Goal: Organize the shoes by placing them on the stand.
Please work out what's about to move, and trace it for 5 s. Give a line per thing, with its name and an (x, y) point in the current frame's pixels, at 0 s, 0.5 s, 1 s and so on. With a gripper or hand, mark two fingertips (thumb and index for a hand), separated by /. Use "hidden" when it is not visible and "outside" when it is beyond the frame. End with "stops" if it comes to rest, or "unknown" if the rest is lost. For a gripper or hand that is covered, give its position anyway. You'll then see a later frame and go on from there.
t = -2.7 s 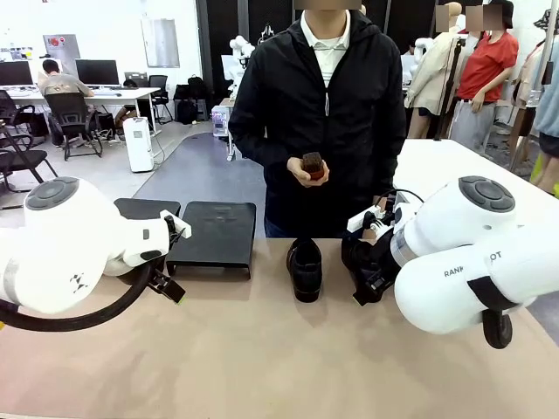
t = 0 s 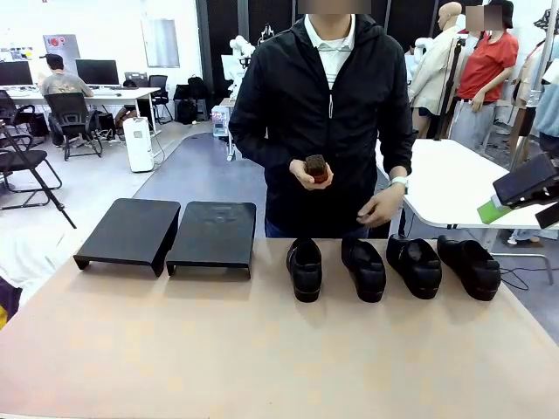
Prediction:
black leather shoe: (415, 266) (415, 266) (396, 226) (337, 199) (334, 203) (335, 201) (336, 199) (337, 197) (357, 199) (399, 225) (420, 258)
red-brown shoe brush: (316, 168) (314, 168) (304, 169) (292, 168) (303, 161) (302, 163) (301, 165) (297, 164) (292, 159) (302, 163) (311, 164)
hand on the left: (313, 181)/(328, 166) (310, 181)/(325, 165) (300, 181)/(314, 165) (286, 180)/(302, 164) (303, 152)/(309, 173) (304, 154)/(309, 172) (305, 156)/(309, 171) (301, 156)/(308, 169) (289, 156)/(307, 167) (298, 163)/(318, 169) (307, 165)/(327, 170)
hand on the right: (359, 214)/(358, 221) (425, 260)/(444, 276) (411, 217)/(425, 234) (348, 182)/(355, 214) (346, 184)/(352, 218) (347, 182)/(354, 216) (348, 180)/(355, 213) (350, 178)/(357, 211) (371, 181)/(380, 214) (415, 211)/(427, 241) (427, 246)/(437, 271)
robot's right gripper: (507, 231)/(458, 226) (538, 223)/(485, 215) (500, 240)/(452, 239) outside/(543, 230) outside (461, 216)/(426, 215) (465, 183)/(431, 182) outside (498, 220)/(461, 220) (498, 206)/(463, 203) outside

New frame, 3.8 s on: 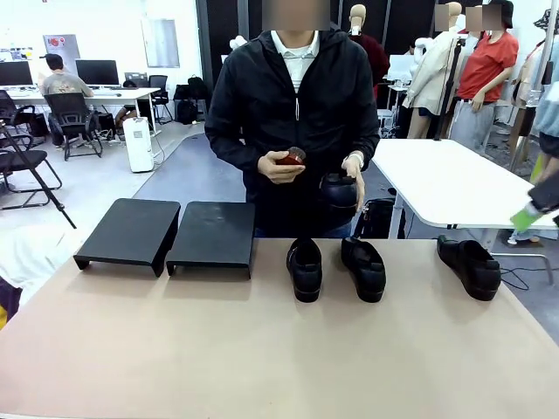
black leather shoe: (338, 196) (385, 204) (420, 257) (420, 261) (421, 265) stops
red-brown shoe brush: (290, 158) (295, 161) (312, 165) (309, 163) (305, 160) (302, 158) (296, 156) (293, 156) (299, 158) (309, 160) (318, 159)
hand on the left: (287, 153)/(304, 167) (292, 161)/(312, 168) (307, 166)/(328, 171) (305, 164)/(325, 168) (303, 161)/(322, 166) (300, 159)/(319, 163) (294, 157)/(313, 161) (290, 156)/(309, 162) (297, 159)/(315, 165) (307, 160)/(325, 167) (317, 160)/(334, 166)
hand on the right: (351, 177)/(358, 210) (400, 188)/(413, 219) (438, 247)/(448, 274) (412, 245)/(422, 267) (387, 244)/(395, 259) (362, 242)/(369, 251) (354, 240)/(361, 251) (355, 243)/(361, 253) (354, 241)/(360, 252) (360, 241)/(366, 252) (374, 239)/(379, 250)
robot's right gripper: (550, 226)/(510, 224) (456, 207)/(423, 207) outside outside outside outside/(533, 246) (396, 208)/(359, 204) (353, 218)/(321, 215) (347, 225)/(316, 220) (340, 228)/(309, 224) (341, 252)/(309, 249)

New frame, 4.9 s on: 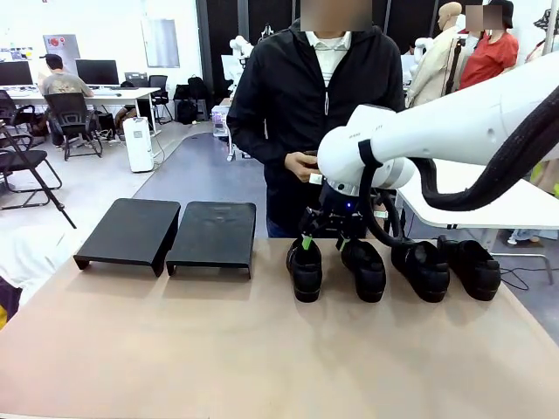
black leather shoe: (305, 270) (305, 270) (305, 270) (305, 269) (316, 272) (343, 286) (322, 307) (277, 326) (235, 337) (235, 343) (235, 343)
black leather shoe: (470, 267) (470, 267) (470, 267) (470, 267) (470, 267) (470, 267) (470, 267) (470, 267) (470, 267) (471, 261) (477, 238)
red-brown shoe brush: (317, 159) (321, 158) (321, 157) (320, 157) (320, 159) (321, 160) (321, 161) (321, 162) (323, 162) (329, 161) (328, 159)
hand on the left: (316, 160)/(334, 166) (320, 159)/(337, 166) (321, 158)/(337, 165) (319, 158)/(337, 165) (318, 159)/(336, 166) (318, 160)/(335, 168) (319, 162)/(336, 168) (320, 162)/(337, 169) (321, 162)/(338, 169) (327, 162)/(344, 168) (326, 159)/(343, 166)
hand on the right: (374, 239)/(378, 250) (375, 239)/(380, 249) (403, 228)/(412, 237) (453, 226)/(467, 233) (488, 246)/(504, 251) (496, 258)/(512, 273) (494, 259)/(507, 280) (493, 260)/(504, 283) (493, 261)/(503, 283) (495, 255)/(505, 275) (480, 225)/(492, 241)
robot's right gripper: (339, 247)/(308, 245) (340, 263)/(309, 260) (331, 269)/(315, 267) (323, 273)/(321, 272) (334, 260)/(332, 260) (376, 292)/(373, 292) (362, 302)/(360, 301) (264, 360)/(261, 359) (251, 349)/(249, 348) (254, 349)/(233, 345) (265, 335)/(223, 323)

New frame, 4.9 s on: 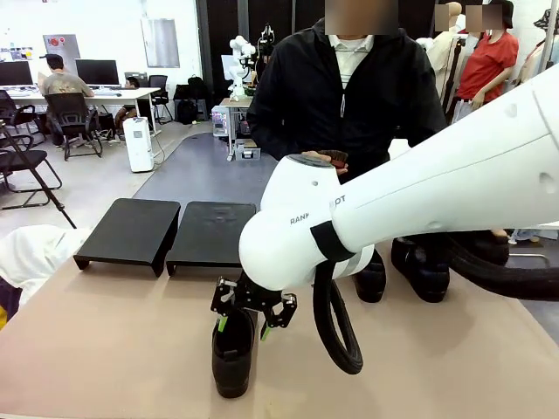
black leather shoe: (477, 238) hidden hidden (341, 203) (335, 202) (337, 200) (342, 197) (345, 199) (353, 202) stops
red-brown shoe brush: (332, 159) (313, 160) (299, 158) (294, 157) (290, 155) (307, 152) (328, 168) (329, 169) (322, 168) (326, 168) (330, 168)
hand on the left: (330, 159)/(347, 166) (310, 159)/(328, 165) (296, 159)/(314, 164) (291, 158)/(309, 163) (286, 155)/(307, 161) (307, 142)/(317, 160) (327, 155)/(348, 161) (326, 155)/(346, 160) (318, 154)/(337, 160) (322, 153)/(341, 158) (326, 152)/(344, 156)
hand on the right: (496, 232)/(508, 245) (418, 197)/(428, 225) (365, 183)/(372, 216) (356, 185)/(359, 221) (348, 183)/(349, 221) (352, 184)/(352, 222) (359, 182)/(359, 221) (362, 183)/(364, 220) (372, 182)/(376, 221) stops
robot's left gripper: outside outside outside outside outside outside outside outside (209, 325)/(167, 306) (323, 332)/(270, 320) (321, 337)/(267, 327)
robot's right gripper: (261, 337)/(223, 327) (294, 340)/(246, 333) (305, 339)/(254, 339) (427, 324)/(374, 309) outside/(552, 272) outside/(548, 269) stops

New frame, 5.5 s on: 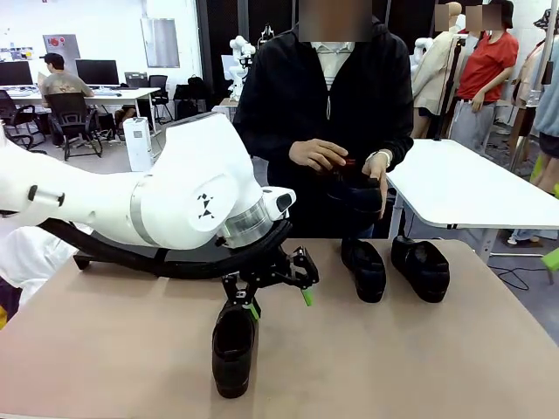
black leather shoe: (235, 343) (235, 343) (235, 343) (235, 343) (238, 344) (235, 331) (196, 317) (107, 306) (66, 302) (87, 279) (109, 202)
black leather shoe: (355, 200) (355, 196) (351, 195) (347, 194) (344, 191) (347, 191) stops
red-brown shoe brush: (334, 168) (327, 164) (325, 163) (328, 163) (326, 163) stops
hand on the left: (329, 151)/(348, 154) (323, 148)/(340, 152) (320, 146)/(337, 151) (323, 147)/(341, 149) (321, 147)/(340, 149) (318, 145)/(335, 149) (317, 143)/(333, 148) (317, 142)/(334, 146) stops
hand on the right: (374, 179)/(382, 217) (375, 177)/(381, 214) (371, 175)/(376, 214) (366, 175)/(371, 213) (362, 174)/(369, 210) (366, 172)/(372, 210) (369, 171)/(374, 209) stops
robot's left gripper: (309, 299)/(262, 311) (290, 313)/(243, 322) (282, 335)/(238, 342) (279, 344)/(247, 349) (266, 348)/(258, 349) (263, 342)/(261, 343) (225, 320)/(223, 320) (103, 308)/(101, 307) (84, 308)/(82, 308) (93, 283)/(91, 283) (115, 208)/(114, 208)

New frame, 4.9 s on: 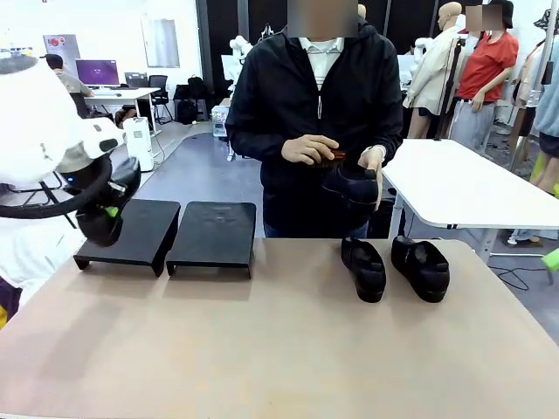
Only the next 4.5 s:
black leather shoe: (108, 203) (109, 199) (110, 196) (109, 204) (108, 211) (111, 222) stops
black leather shoe: (350, 190) (349, 190) (348, 189) (345, 187) (343, 184) (342, 182) (343, 182) (341, 180) stops
red-brown shoe brush: (325, 160) (324, 160) (323, 161) (319, 158) (315, 156) (316, 155) (319, 156) (318, 156) (313, 156) (303, 150)
hand on the left: (320, 143)/(338, 146) (318, 144)/(336, 146) (316, 144)/(334, 146) (311, 142)/(328, 143) (306, 140)/(322, 140) (310, 140)/(327, 142) (313, 141)/(331, 143) (311, 140)/(328, 142) (303, 140)/(320, 141) (297, 139)/(305, 148)
hand on the right: (371, 170)/(376, 209) (369, 170)/(375, 209) (368, 169)/(374, 209) (365, 167)/(371, 205) (363, 164)/(369, 202) (362, 162)/(368, 201) (361, 162)/(368, 200) (358, 160)/(366, 198) (351, 160)/(360, 197) (356, 157)/(363, 195)
robot's left gripper: (112, 213)/(110, 213) (109, 203)/(108, 202) (116, 209)/(114, 208) (109, 214)/(108, 214) (113, 222)/(112, 222) (120, 217)/(105, 214) (125, 206)/(92, 200) (43, 208)/(17, 207) outside outside

